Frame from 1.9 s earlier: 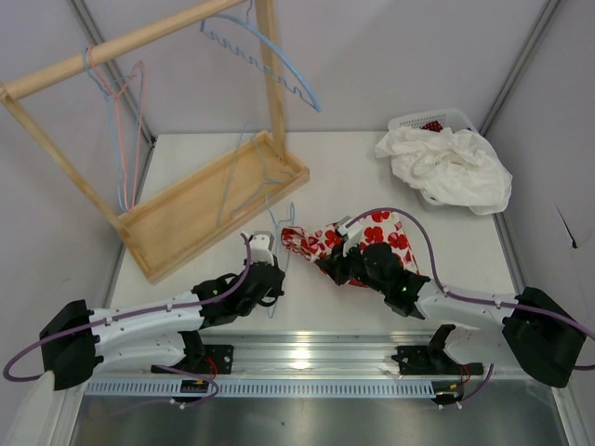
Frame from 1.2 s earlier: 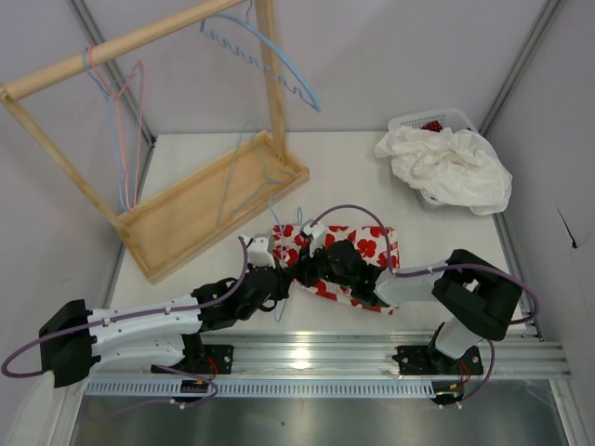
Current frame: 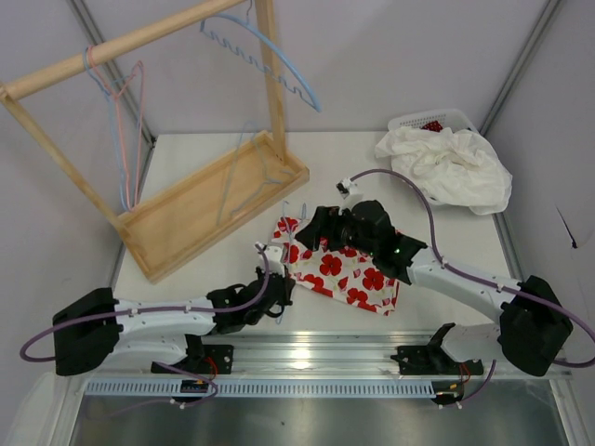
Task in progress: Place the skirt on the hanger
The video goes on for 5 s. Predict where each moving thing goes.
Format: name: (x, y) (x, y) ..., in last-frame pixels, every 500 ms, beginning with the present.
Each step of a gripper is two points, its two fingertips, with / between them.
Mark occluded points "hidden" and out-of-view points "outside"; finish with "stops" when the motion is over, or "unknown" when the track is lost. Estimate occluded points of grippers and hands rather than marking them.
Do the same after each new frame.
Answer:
white skirt with red flowers: (339, 265) (339, 263) (330, 260) (347, 262) (351, 264) (351, 264) (351, 267) (351, 270) (346, 267) (338, 255) (331, 249)
light blue wire hanger: (289, 256) (303, 257) (308, 255) (332, 254) (338, 255) (345, 256) (352, 256) (354, 256) (348, 241) (341, 219) (336, 211)
robot's left gripper: (294, 280)/(294, 280) (310, 281)/(310, 281) (311, 285)/(318, 288) (272, 257)/(291, 257) (271, 258)/(296, 257) (287, 251)/(287, 251) (281, 258)/(282, 258) (289, 270)/(289, 270) (295, 277)/(295, 277) (286, 277)/(310, 278) (249, 201)/(283, 207)
robot's right gripper: (296, 236)/(318, 233) (295, 252)/(313, 249) (305, 252)/(305, 252) (330, 251)/(330, 251) (335, 251)/(335, 251) (345, 251)/(345, 251) (352, 249)/(352, 249) (351, 251)/(351, 251) (340, 235)/(340, 235) (337, 221)/(337, 221) (328, 210)/(328, 210)

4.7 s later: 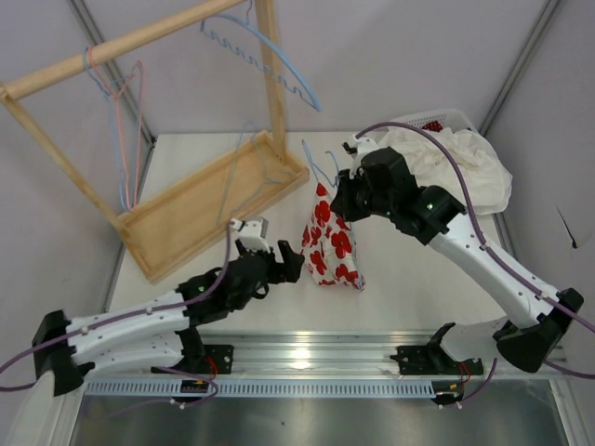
white skirt with red flowers: (332, 244) (331, 254) (327, 263) (332, 260) (321, 242) (298, 222) (290, 217) (285, 217) (283, 215) (288, 195) (273, 175)
light blue wire hanger: (336, 204) (336, 217) (335, 225) (333, 217) (326, 201) (314, 188) (310, 183) (308, 182) (305, 179) (305, 168) (289, 151)
robot's left gripper: (274, 253)/(302, 255) (257, 174)/(292, 193) (288, 164)/(312, 194) (310, 183)/(310, 183) (298, 174)/(298, 174) (291, 155)/(291, 155) (282, 148)/(282, 148) (281, 150)/(281, 150) (279, 149)/(279, 149) (274, 138)/(282, 149) (218, 122)/(256, 141)
robot's right gripper: (332, 206)/(332, 206) (328, 213)/(328, 213) (321, 218)/(321, 218) (318, 204)/(318, 204) (323, 205)/(330, 201) (330, 202)/(344, 195) (332, 200)/(349, 191) (331, 196)/(346, 188) (331, 205)/(340, 200) (337, 197)/(337, 197) (318, 174)/(318, 174)

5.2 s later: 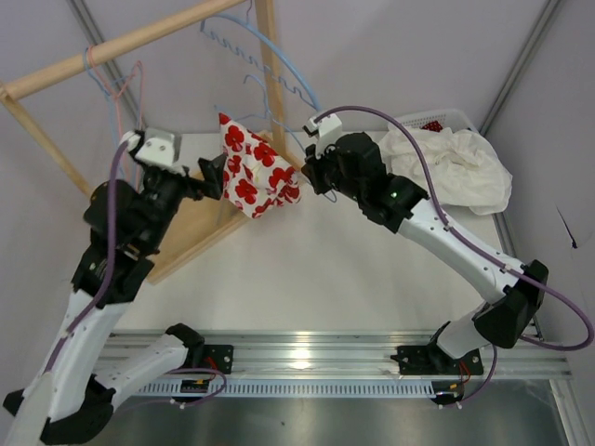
white skirt with red flowers: (256, 170) (239, 136) (240, 144) (246, 128) (245, 140) (236, 134) (232, 131) stops
light blue wire hanger: (272, 142) (248, 106) (228, 86) (226, 56) (220, 71) (215, 66) stops
robot's left gripper: (181, 140)/(225, 153) (172, 174)/(214, 182) (170, 187)/(212, 195) (181, 192)/(221, 202) (188, 191)/(227, 201) (190, 188)/(229, 198) (186, 189)/(225, 199) (182, 190)/(222, 200) (183, 190)/(223, 200) (195, 190)/(233, 197) (222, 224)/(253, 227)
robot's right gripper: (304, 168)/(304, 168) (277, 145)/(277, 145) (257, 126)/(257, 126) (255, 100)/(255, 100) (249, 115)/(249, 115) (243, 108)/(243, 108) (240, 109)/(240, 109) (237, 109)/(238, 109) (221, 115)/(248, 103) (252, 111)/(290, 94) (363, 199)/(399, 195)

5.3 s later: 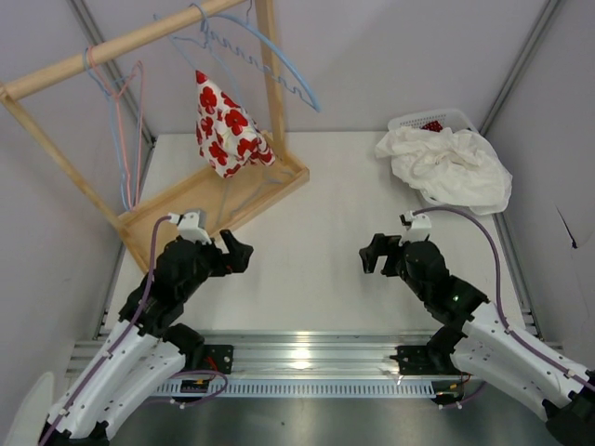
white ruffled skirt: (449, 167) (449, 167) (449, 167) (449, 167) (449, 167) (447, 167) (443, 164) (393, 163) (349, 261) (337, 300) (340, 305)
robot's left gripper: (221, 249)/(250, 247) (216, 248)/(245, 244) (216, 232)/(246, 227) (232, 216)/(262, 215) (235, 220)/(265, 221) (232, 219)/(262, 221) (221, 219)/(252, 219) (218, 219)/(247, 217) (222, 202)/(249, 211) (291, 236)/(310, 249) (317, 241)/(333, 247)
robot's right gripper: (361, 249)/(392, 248) (355, 231)/(386, 230) (372, 213)/(403, 218) (451, 176)/(477, 198) (439, 139)/(465, 153) (443, 156)/(458, 164) (447, 155)/(447, 155) (405, 75)/(405, 75) (373, 180)/(373, 180) (366, 240)/(366, 240) (381, 267)/(381, 267)

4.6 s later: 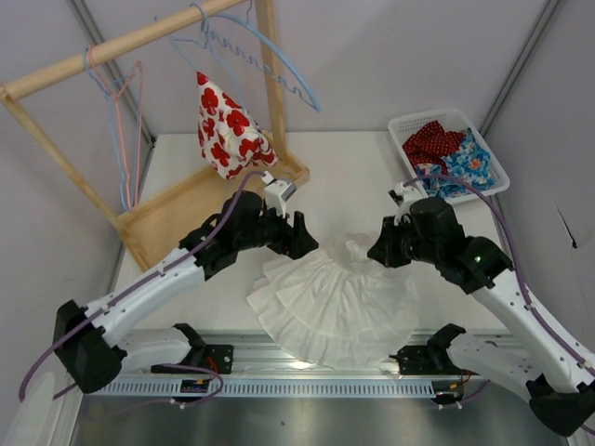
white ruffled skirt: (337, 301) (340, 305) (342, 306) (344, 281) (344, 216) (334, 202) (333, 234) (332, 263) stops
robot's left gripper: (298, 234)/(317, 244) (325, 241)/(341, 248) (330, 251)/(345, 258) (340, 261)/(340, 261) (307, 172)/(307, 172) (291, 240)/(291, 240) (264, 252)/(292, 258) (215, 235)/(240, 229) (210, 218)/(230, 211) (210, 201)/(226, 192) (218, 205)/(234, 196)
robot's right gripper: (370, 253)/(370, 253) (381, 267)/(381, 267) (391, 259)/(391, 259) (394, 257)/(394, 257) (404, 191)/(404, 191) (389, 235)/(389, 235) (388, 245)/(388, 245) (384, 248)/(384, 248) stops

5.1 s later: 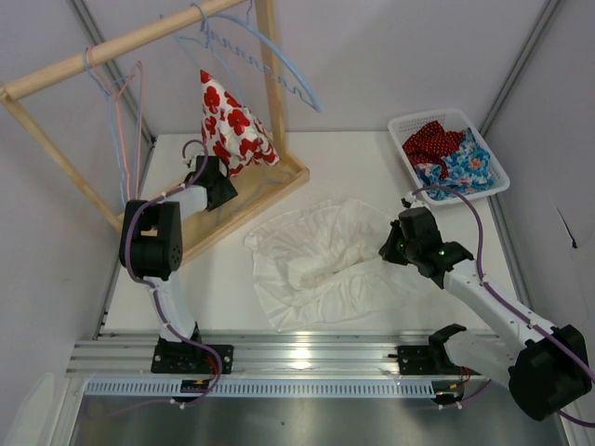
light blue wire hanger: (247, 177) (245, 173) (245, 165) (240, 194) (214, 225) (212, 236) (211, 241) (212, 238) (217, 235) (243, 260) (281, 271)
robot's left gripper: (219, 204)/(233, 196) (226, 195)/(226, 195) (228, 182)/(228, 182) (229, 206)/(229, 206) (217, 258)/(223, 254) (194, 260)/(218, 246) (209, 252)/(233, 244) (227, 241)/(240, 237) (229, 220)/(229, 220) (255, 265)/(255, 265) (296, 303)/(296, 303)
robot's right gripper: (382, 251)/(382, 251) (382, 251)/(382, 251) (383, 249)/(383, 249) (386, 253)/(386, 253) (384, 256)/(384, 256) (383, 257)/(383, 257) (385, 259)/(385, 259) (391, 258)/(391, 258) (392, 259)/(392, 259) (390, 243)/(390, 243) (396, 241)/(396, 241)

